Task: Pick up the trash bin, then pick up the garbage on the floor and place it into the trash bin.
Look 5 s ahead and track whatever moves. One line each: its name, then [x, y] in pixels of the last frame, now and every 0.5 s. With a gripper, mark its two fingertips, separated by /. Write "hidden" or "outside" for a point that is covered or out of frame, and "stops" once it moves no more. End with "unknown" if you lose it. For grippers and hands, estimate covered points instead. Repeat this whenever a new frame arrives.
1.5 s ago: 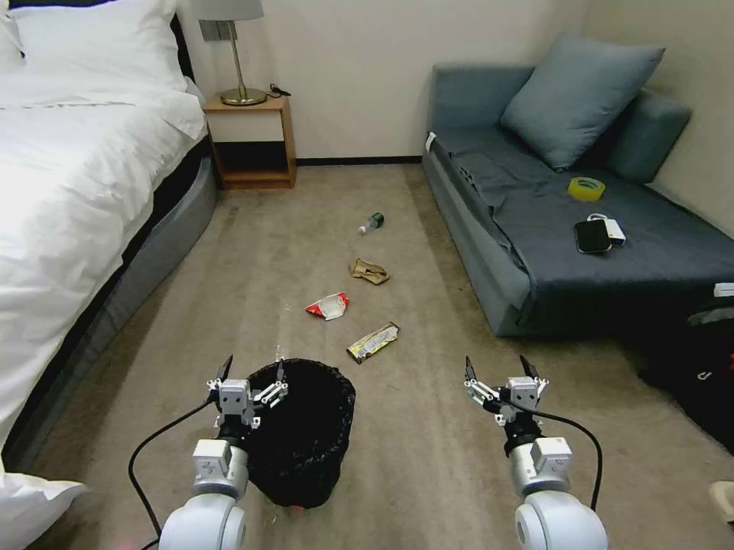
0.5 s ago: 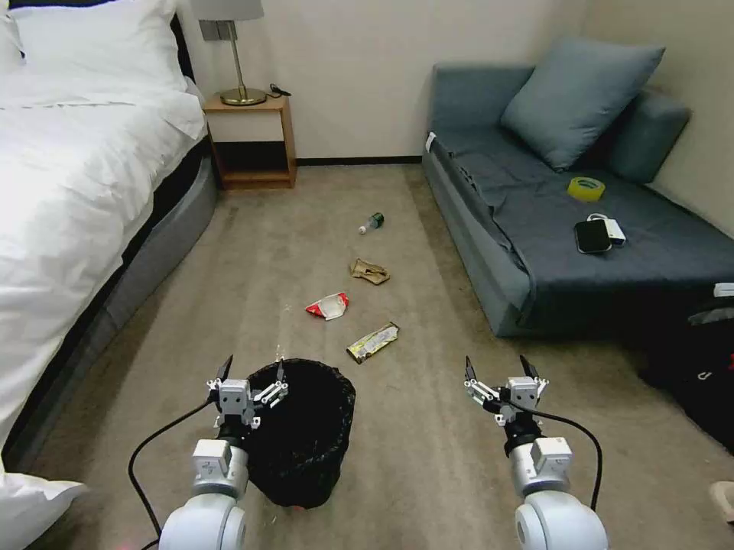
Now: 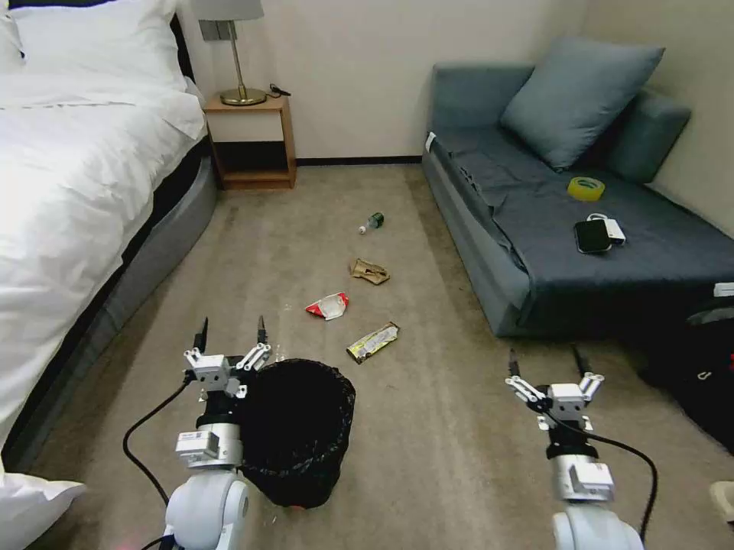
black-lined trash bin: [290, 431] [290, 431] [290, 431] [290, 431] [290, 431] [292, 432] [298, 430] [301, 418] [299, 401] [279, 386] [263, 369]
robot's left gripper: [207, 327]/[263, 323] [191, 356]/[245, 346] [189, 379]/[242, 372] [203, 397]/[253, 392] [214, 411]/[259, 404] [234, 413]/[256, 409] [243, 412]/[249, 411] [248, 402]/[250, 402] [248, 380]/[250, 379] [224, 372]/[227, 371] [204, 364]/[206, 363]
robot's right gripper: [575, 350]/[514, 353] [560, 346]/[501, 354] [560, 346]/[501, 352] [558, 348]/[500, 354] [559, 349]/[501, 355] [566, 350]/[507, 354] [563, 347]/[504, 351] [558, 346]/[500, 351] [550, 343]/[493, 348] [538, 342]/[482, 350] [524, 344]/[471, 354]

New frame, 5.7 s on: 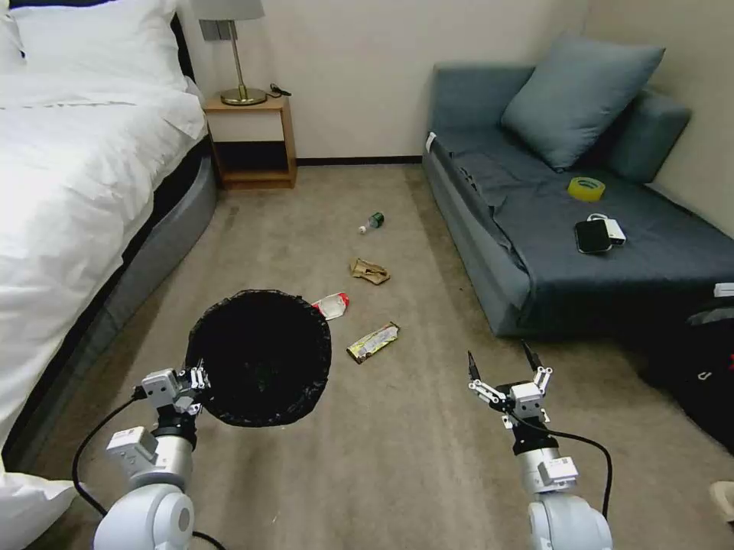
black-lined trash bin: [258, 357] [259, 355] [258, 354] [257, 353] [252, 350] [246, 348] [242, 346] [236, 346] [233, 346] [229, 348] [219, 361]
yellow snack wrapper: [374, 343] [374, 343] [374, 343] [374, 346] [374, 352] [374, 359] [374, 370] [376, 389] [376, 416] [376, 438] [376, 446]
red and white wrapper: [329, 306] [329, 306] [329, 306] [328, 309] [328, 314] [328, 320] [327, 328] [327, 344] [325, 365] [322, 383] [321, 388]
robot's left gripper: [198, 354]/[200, 353] [198, 351]/[200, 350] [198, 350]/[201, 349] [195, 348]/[198, 348] [194, 346]/[196, 345] [185, 345]/[187, 344] [180, 345]/[182, 344] [175, 344]/[177, 344] [169, 346]/[172, 345] [170, 346]/[172, 346] [153, 363]/[155, 362]
robot's right gripper: [525, 346]/[471, 356] [528, 346]/[474, 356] [528, 347]/[475, 357] [527, 348]/[474, 358] [526, 348]/[473, 358] [525, 348]/[472, 358] [524, 348]/[471, 359] [523, 348]/[470, 359] [518, 349]/[466, 360] [510, 352]/[459, 363] [463, 321]/[420, 339]

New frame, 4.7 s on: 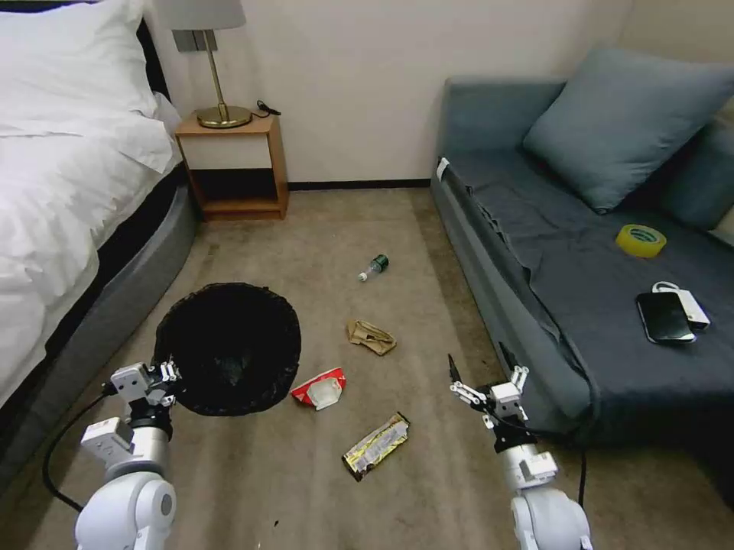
black-lined trash bin: [227, 349] [213, 369] [209, 375] [209, 384] [210, 388] [212, 391] [213, 394] stops
yellow snack wrapper: [376, 446] [376, 446] [376, 446] [376, 446] [376, 446] [376, 446] [375, 445] [373, 443] [366, 446] [359, 449] [356, 443]
robot's left gripper: [165, 350]/[167, 349] [152, 366]/[155, 365] [149, 370]/[151, 369] [149, 379]/[151, 378] [153, 382]/[155, 382] [152, 387]/[154, 386] [155, 388]/[157, 387] [155, 393]/[157, 392] stops
robot's right gripper: [500, 345]/[450, 358] [439, 328]/[401, 345] [432, 387]/[399, 394] [421, 420]/[394, 424] [405, 426]/[379, 433] [418, 417]/[393, 424] [419, 426]/[394, 433] [401, 428]/[377, 439] [385, 434]/[372, 439] [381, 434]/[381, 434] [381, 425]/[381, 425]

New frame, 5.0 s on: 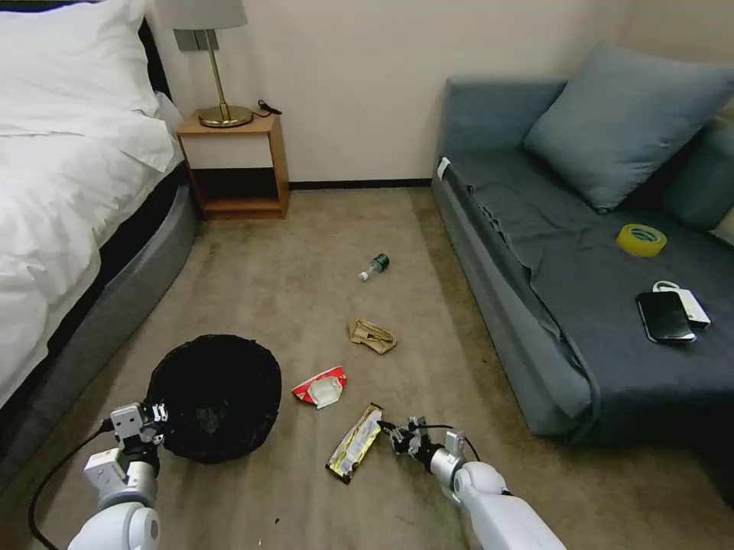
black-lined trash bin: [213, 399] [236, 388] [262, 377] [295, 367] [310, 370] [326, 372] [305, 356] [284, 339] [257, 347] [229, 354] [218, 358]
yellow snack wrapper: [356, 443] [378, 375] [389, 308] [385, 244] [349, 298] [312, 352] hidden hidden hidden hidden hidden
red and white wrapper: [321, 388] [321, 388] [325, 387] [335, 384] hidden hidden hidden [347, 398] stops
robot's left gripper: [157, 394]/[160, 393] [177, 381]/[179, 380] [209, 368]/[211, 368] [242, 357]/[244, 357] [269, 349]/[271, 348] [272, 361]/[274, 360] [266, 358]/[268, 357] [230, 337]/[232, 336] [185, 353]/[187, 352] [162, 356]/[164, 355] [159, 359]/[161, 358]
robot's right gripper: [381, 425]/[381, 425] [393, 374]/[393, 374] [414, 297]/[414, 297] [414, 239]/[413, 239] [356, 301]/[356, 301] [331, 351]/[330, 351] [341, 347]/[330, 363] [378, 300]/[344, 326] [374, 335]/[342, 356] [356, 367]/[330, 388] [363, 374]/[338, 391]

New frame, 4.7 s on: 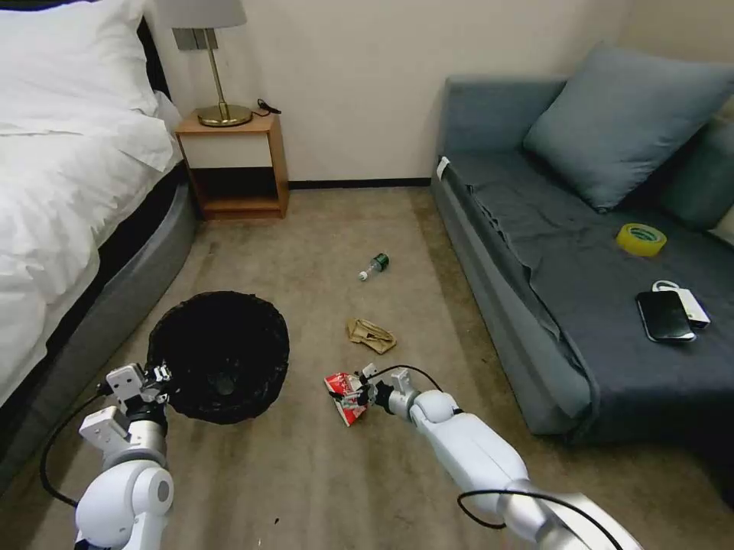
black-lined trash bin: [218, 357] [219, 358] [220, 359] [224, 361] [225, 362] [237, 361] [275, 363] [314, 364] [328, 363] [329, 361] [320, 358]
red and white wrapper: [347, 398] [347, 398] [347, 398] [345, 397] [349, 392] [369, 355] [396, 288] [396, 262] [339, 318] [314, 350] [312, 366]
robot's left gripper: [159, 357]/[161, 356] [161, 359]/[163, 358] [161, 360]/[163, 359] [164, 360]/[167, 359] [167, 361]/[170, 361] [174, 358]/[176, 358] [216, 360]/[217, 359] [271, 358]/[273, 357] [284, 355]/[286, 354] [281, 353]/[282, 352] [272, 351]/[274, 350]
robot's right gripper: [358, 374]/[333, 394] [369, 379]/[342, 395] [370, 382]/[343, 399] [365, 395]/[347, 408] [358, 400]/[355, 403] [381, 367]/[381, 367] [411, 289]/[410, 289] [399, 263]/[398, 263] [340, 343]/[339, 343] [325, 355]/[324, 355] [335, 346]/[318, 363]

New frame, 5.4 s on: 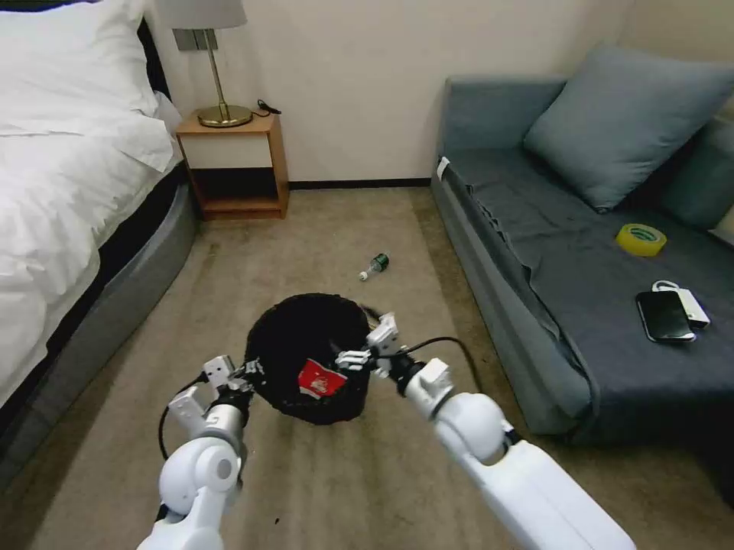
black-lined trash bin: [309, 359] [265, 367] [229, 363] [229, 363] [229, 363] [228, 362] [224, 359] [221, 357] stops
red and white wrapper: [321, 379] [282, 390] [250, 387] [250, 387] [250, 386] [248, 385] [245, 382] [242, 381] stops
robot's left gripper: [258, 355]/[260, 354] [211, 371]/[212, 369] [173, 373]/[175, 372] [172, 372]/[174, 370] [173, 373]/[175, 371] [171, 372]/[173, 371] [167, 371]/[169, 369] [163, 368]/[165, 366] stops
robot's right gripper: [363, 310]/[327, 339] [445, 294]/[397, 320] [481, 302]/[427, 324] [472, 309]/[420, 332] [471, 311]/[419, 334] [469, 313]/[417, 335] [466, 314]/[415, 337] stops

